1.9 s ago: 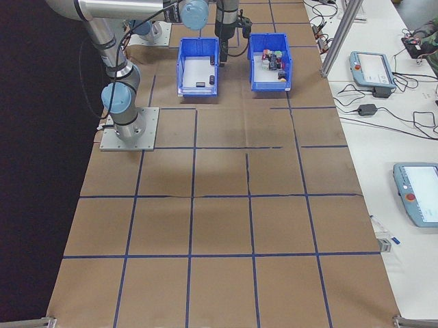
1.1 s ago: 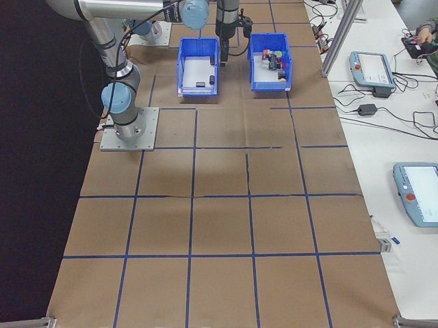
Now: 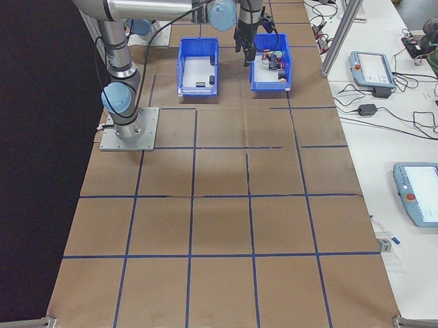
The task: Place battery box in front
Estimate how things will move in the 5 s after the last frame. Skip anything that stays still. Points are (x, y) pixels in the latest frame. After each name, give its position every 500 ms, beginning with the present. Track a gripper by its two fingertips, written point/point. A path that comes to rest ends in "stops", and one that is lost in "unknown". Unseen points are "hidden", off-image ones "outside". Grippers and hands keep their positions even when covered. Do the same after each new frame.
blue bin with batteries: (198, 67) (198, 67) (198, 67) (198, 67) (198, 67) (198, 67) (198, 67) (201, 59) (204, 51) (215, 46) (230, 42)
blue bin with colored buttons: (270, 62) (270, 62) (270, 62) (270, 62) (270, 62) (270, 62) (270, 62) (276, 59) (282, 57) (286, 66) (288, 80)
robot's left gripper: outside (184, 10)/(200, 16) (173, 31)/(189, 33) (174, 47)/(190, 47) (173, 54)/(189, 54) (179, 63)/(184, 63) (182, 64)/(182, 64) (185, 56)/(185, 56) (189, 43)/(189, 43) (192, 37)/(192, 37) (206, 29)/(206, 29)
robot's right gripper: (238, 53)/(247, 66) (246, 54)/(262, 63) (249, 48)/(267, 52) (251, 40)/(268, 41) (248, 42)/(265, 43) (246, 52)/(262, 52) (252, 55)/(257, 55) (254, 54)/(255, 54) (260, 50)/(260, 50) (274, 56)/(274, 56) (276, 72)/(276, 72)

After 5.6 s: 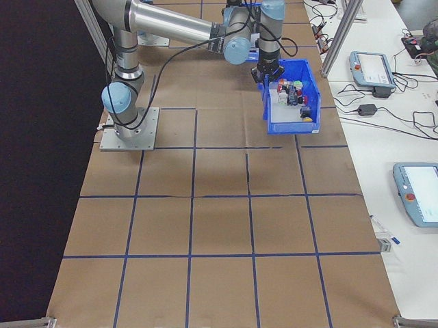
blue bin with batteries: (246, 37) (265, 48) (278, 57) (277, 64) stops
blue bin with colored buttons: (291, 96) (273, 100) (255, 105) (242, 109) (231, 108) (224, 102) (220, 91) (216, 79) (213, 71) stops
robot's left gripper: (234, 29)/(234, 29) (253, 41)/(253, 41) (257, 54)/(260, 54) (251, 54)/(267, 54) (252, 45)/(268, 44) (241, 13)/(257, 15) outside outside outside outside outside
robot's right gripper: (266, 88)/(266, 88) (249, 93)/(249, 93) (232, 95)/(232, 95) (217, 99)/(218, 99) (206, 99)/(206, 99) (202, 95)/(202, 95) (200, 82)/(200, 82) (198, 70)/(198, 70) (196, 62)/(196, 62) (194, 64)/(199, 64) (187, 64)/(204, 64)

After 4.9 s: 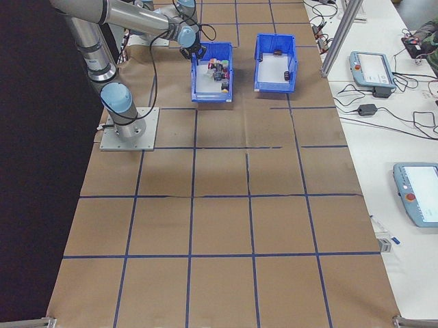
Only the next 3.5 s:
robot's right gripper: (187, 63)/(204, 63) (189, 62)/(206, 61) (198, 59)/(214, 60) (213, 61)/(228, 65) (222, 60)/(228, 71) (228, 56)/(226, 69) (231, 53)/(228, 66) (230, 53)/(228, 66)

